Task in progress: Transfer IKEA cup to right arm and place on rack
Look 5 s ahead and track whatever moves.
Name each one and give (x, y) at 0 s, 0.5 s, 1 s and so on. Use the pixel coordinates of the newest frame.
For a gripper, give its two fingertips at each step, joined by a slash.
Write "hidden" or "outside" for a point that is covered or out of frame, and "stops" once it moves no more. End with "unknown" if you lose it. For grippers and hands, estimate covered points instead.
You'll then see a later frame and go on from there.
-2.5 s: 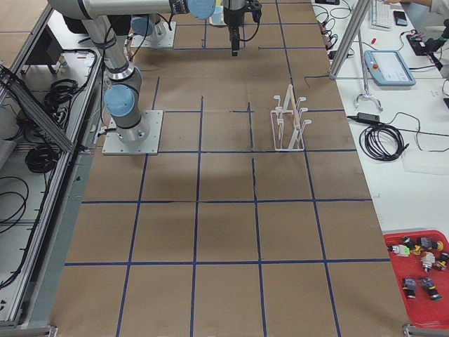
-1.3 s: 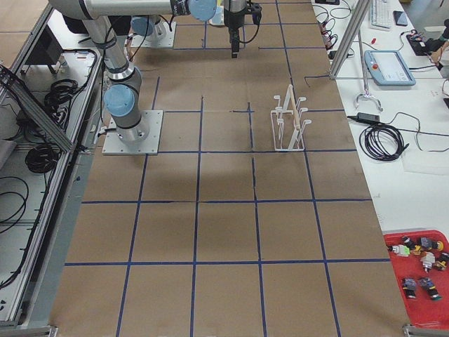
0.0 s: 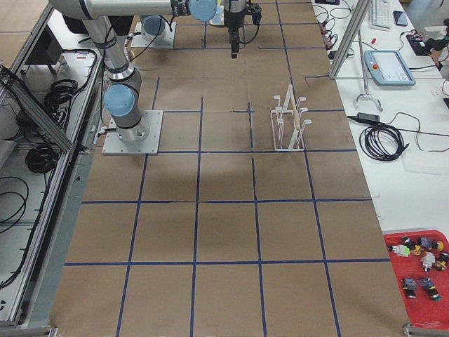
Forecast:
robot's left gripper: outside outside (240, 1)/(241, 8) (237, 9)/(238, 16) (236, 9)/(237, 16) (236, 12)/(236, 15) (236, 11)/(236, 11) outside outside outside outside
robot's right gripper: (232, 44)/(234, 58) (232, 44)/(234, 58) (232, 44)/(234, 58) (232, 44)/(233, 59) (232, 45)/(234, 59) (232, 45)/(234, 59) (232, 45)/(233, 59) (237, 43)/(238, 57) (259, 28)/(258, 44) (265, 21)/(258, 42) (265, 19)/(255, 39)

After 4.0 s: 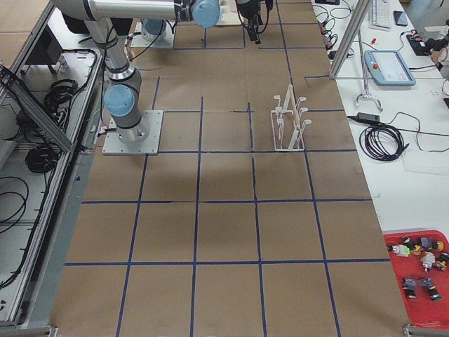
white cup: hidden hidden hidden (277, 9) (273, 15) (268, 22) (265, 27) stops
robot's left gripper: outside outside outside (271, 5)/(271, 6) (264, 14)/(263, 14) (260, 21)/(260, 21) (257, 24)/(256, 24) stops
robot's right gripper: (261, 27)/(259, 44) (265, 21)/(258, 41) (265, 19)/(255, 39) (261, 20)/(251, 38) (258, 21)/(249, 38) (259, 21)/(251, 38) (264, 24)/(255, 41) (270, 26)/(261, 42) stops

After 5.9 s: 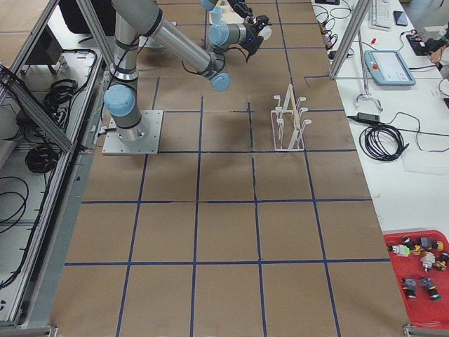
white cup: (262, 29) (262, 29) (262, 29) (261, 28) (261, 27) (261, 26) (264, 28) (279, 37) (291, 48) (299, 61) (307, 73)
robot's left gripper: (254, 24)/(254, 24) (254, 24)/(254, 24) (255, 23)/(254, 23) (256, 23)/(253, 22) (257, 20)/(251, 18) (256, 11)/(249, 9) (256, 3)/(249, 1) (259, 2)/(259, 1) outside/(261, 2) outside outside
robot's right gripper: (271, 25)/(261, 41) (271, 26)/(262, 40) (271, 26)/(263, 38) (269, 25)/(262, 36) (269, 25)/(262, 36) (267, 23)/(260, 35) (273, 26)/(266, 37) (288, 32)/(283, 46) (297, 42)/(296, 58) (303, 55)/(307, 69) (312, 64)/(317, 75)

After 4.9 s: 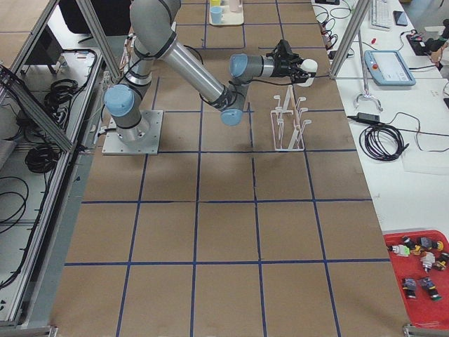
white cup: (307, 72) (309, 78) (311, 84) (312, 89) (308, 92) (306, 96) (304, 101) (302, 106) stops
light blue cup: (216, 15) (216, 15) (216, 15) (216, 15) (216, 15) (216, 15) (216, 15) (216, 14) (217, 10) (218, 6) (219, 4)
robot's left gripper: outside outside outside outside outside/(217, 4) (216, 5)/(216, 13) (216, 10)/(216, 18) (216, 12)/(216, 18) (216, 15)/(216, 15) (217, 10)/(217, 11) outside
robot's right gripper: (311, 63)/(316, 74) (316, 73)/(321, 84) (318, 78)/(323, 89) (316, 81)/(321, 92) (313, 83)/(317, 95) (311, 85)/(315, 96) (309, 86)/(314, 97) (308, 83)/(314, 99) (309, 72)/(316, 88) (309, 52)/(317, 68) (308, 42)/(316, 58)

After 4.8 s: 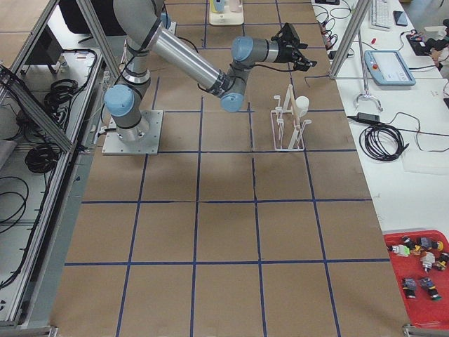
light blue cup: (219, 4) hidden hidden hidden hidden (279, 5) (274, 10) (269, 17) (264, 23) (263, 25) (262, 27)
robot's left gripper: (220, 2)/(220, 2) outside outside outside outside outside (269, 8)/(269, 8) (259, 15)/(259, 15) (258, 24)/(257, 24) (256, 27)/(255, 27) (255, 27)/(255, 27)
robot's right gripper: (308, 47)/(316, 63) (305, 35)/(314, 52) (301, 25)/(308, 46) (298, 21)/(298, 44) (291, 17)/(285, 39) (287, 15)/(279, 33) (288, 22)/(278, 38) (287, 28)/(277, 43) (286, 27)/(276, 43) (280, 27)/(270, 43) (278, 32)/(266, 47)

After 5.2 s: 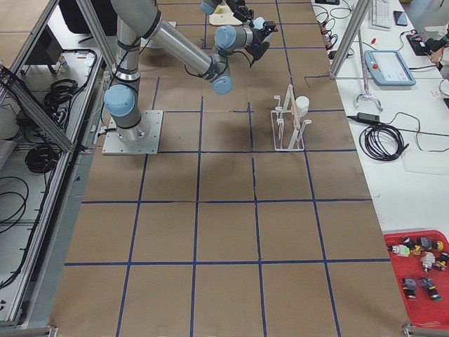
robot's left gripper: (255, 27)/(255, 27) (255, 27)/(254, 27) (254, 27)/(254, 27) (254, 27)/(254, 27) (254, 27)/(254, 27) (254, 26)/(254, 26) (254, 26)/(254, 26) (254, 26)/(254, 26) (255, 25)/(255, 25) (258, 25)/(251, 25) (260, 19)/(249, 18)
robot's right gripper: (277, 31)/(266, 46) (274, 28)/(263, 43) (273, 29)/(262, 44) (272, 27)/(261, 42) (272, 27)/(261, 42) (271, 25)/(261, 41) (271, 25)/(260, 40) (271, 26)/(261, 39) (270, 26)/(262, 37) stops

